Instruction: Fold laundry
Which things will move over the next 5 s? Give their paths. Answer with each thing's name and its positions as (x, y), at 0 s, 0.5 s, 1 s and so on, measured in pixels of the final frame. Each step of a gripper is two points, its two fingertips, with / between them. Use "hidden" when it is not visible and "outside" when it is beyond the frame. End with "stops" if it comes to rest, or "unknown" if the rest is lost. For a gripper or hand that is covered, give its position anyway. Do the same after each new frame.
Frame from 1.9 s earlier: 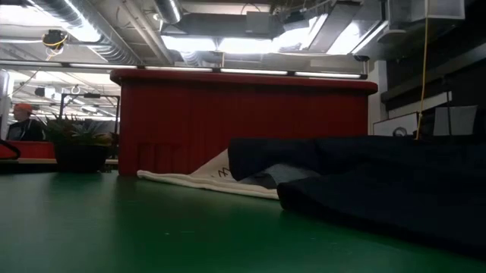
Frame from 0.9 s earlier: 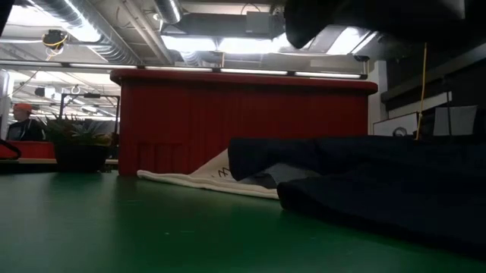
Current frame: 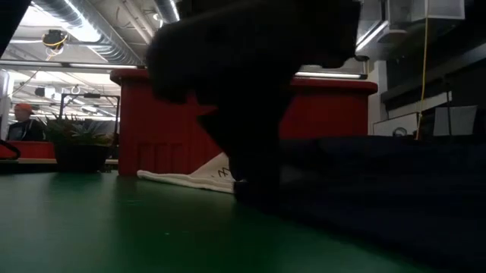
left gripper: (252, 196)/(266, 194) (344, 125)/(357, 122) (437, 55)/(448, 50) (450, 114)/(464, 101) (464, 174)/(480, 153) (439, 230)/(471, 198) (421, 253)/(459, 225) (422, 254)/(447, 238) (425, 252)/(437, 246) stops

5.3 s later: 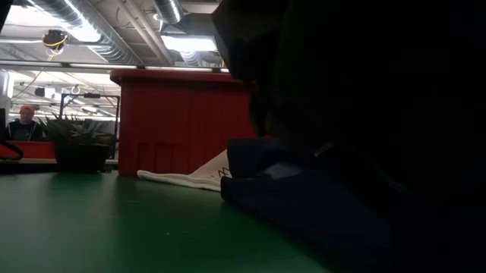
navy blue garment: (374, 196) (377, 152) (370, 118) (353, 114) (352, 127) (358, 130) (363, 134) stops
left gripper: (425, 250)/(437, 244) (372, 100)/(383, 97) (340, 11)/(351, 9) outside (232, 78)/(239, 78) (233, 113)/(240, 112) (235, 139)/(242, 138) (241, 129)/(250, 127) (262, 126)/(272, 124) (261, 132)/(276, 131) (260, 138)/(279, 137)
right gripper: outside outside outside outside (439, 78)/(447, 81) (431, 93)/(439, 97) (423, 107)/(433, 110) (420, 110)/(436, 113) (436, 108)/(452, 109) (437, 119)/(455, 120) (438, 130)/(457, 132)

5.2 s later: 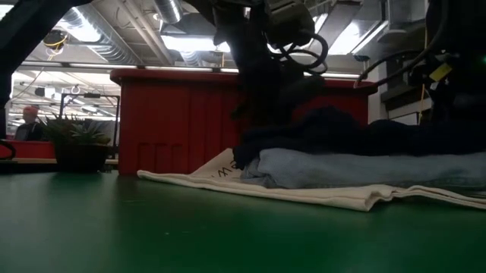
left gripper: (260, 141)/(281, 140) (266, 137)/(282, 136) (273, 132)/(284, 131) (289, 121)/(297, 120) (291, 123)/(298, 122) (298, 120)/(306, 118) (308, 114)/(318, 112) (295, 130)/(305, 128) (293, 133)/(303, 132) (311, 118)/(320, 116) (311, 109)/(319, 107)
right gripper: (439, 135)/(459, 136) (441, 135)/(456, 136) (443, 135)/(453, 136) (443, 135)/(453, 136) (443, 135)/(453, 136) (443, 135)/(453, 136) (443, 135)/(453, 136) (443, 135)/(453, 136) (444, 134)/(454, 135) (444, 125)/(456, 125) (449, 119)/(463, 120)

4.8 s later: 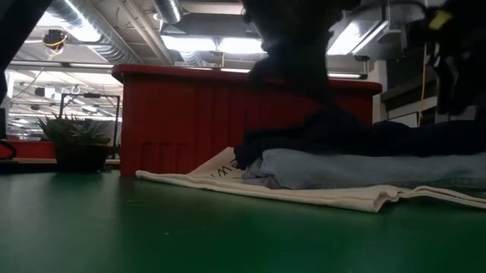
folded light blue jeans: (367, 170) (367, 170) (370, 172) (373, 173) (374, 174) (374, 174) (374, 174) (375, 174) (378, 174) stops
cream canvas tote bag: (300, 183) (300, 183) (302, 184) (304, 184) (305, 184) (305, 184) (305, 184) (306, 185) (309, 185) stops
left gripper: (325, 108)/(333, 106) (291, 110)/(298, 108) (255, 172)/(264, 172) (238, 150)/(245, 149) (279, 114)/(284, 112) (321, 127)/(330, 125) (334, 117)/(344, 115) (322, 114)/(331, 112) (299, 142)/(308, 140) (299, 131)/(307, 128) (292, 135)/(301, 133)
right gripper: (442, 114)/(457, 114) (460, 127)/(471, 129) outside outside (477, 125)/(484, 127) (477, 132)/(484, 133) (477, 136)/(484, 138) (477, 136)/(484, 138) outside outside outside

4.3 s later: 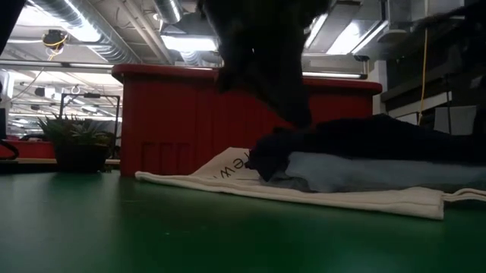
left gripper: (302, 129)/(310, 127) (295, 133)/(303, 131) (288, 138)/(297, 136) (283, 141)/(292, 140) (283, 141)/(292, 140) (283, 141)/(292, 140) (283, 139)/(291, 137) (284, 133)/(290, 132) (284, 89)/(289, 88) outside (241, 22)/(252, 20)
right gripper: outside outside outside (437, 138)/(448, 138) (435, 139)/(448, 139) (434, 139)/(448, 139) (438, 140)/(451, 140) (449, 140)/(460, 140) (452, 130)/(459, 130) (419, 102)/(426, 102) (369, 84)/(376, 84)

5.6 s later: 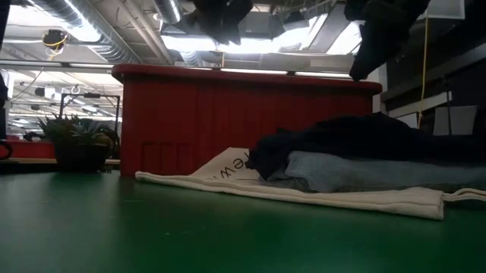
dark garment with white tag: hidden hidden hidden hidden hidden hidden hidden hidden (240, 79) (248, 46) (245, 32)
left gripper: (223, 46)/(238, 44) (206, 73)/(223, 71) (202, 100)/(222, 98) (210, 119)/(228, 117) (215, 130)/(231, 129) (221, 133)/(228, 131) (222, 105)/(228, 103) (223, 71)/(229, 68) (225, 35)/(231, 31) (232, 8)/(238, 5) outside
right gripper: (351, 77)/(358, 80) (350, 77)/(357, 80) (347, 75)/(355, 79) (346, 74)/(354, 78) (346, 74)/(354, 78) (346, 74)/(354, 78) (346, 74)/(354, 78) (346, 74)/(353, 78) (343, 73)/(350, 76) (324, 58)/(330, 63) (305, 45)/(312, 52)

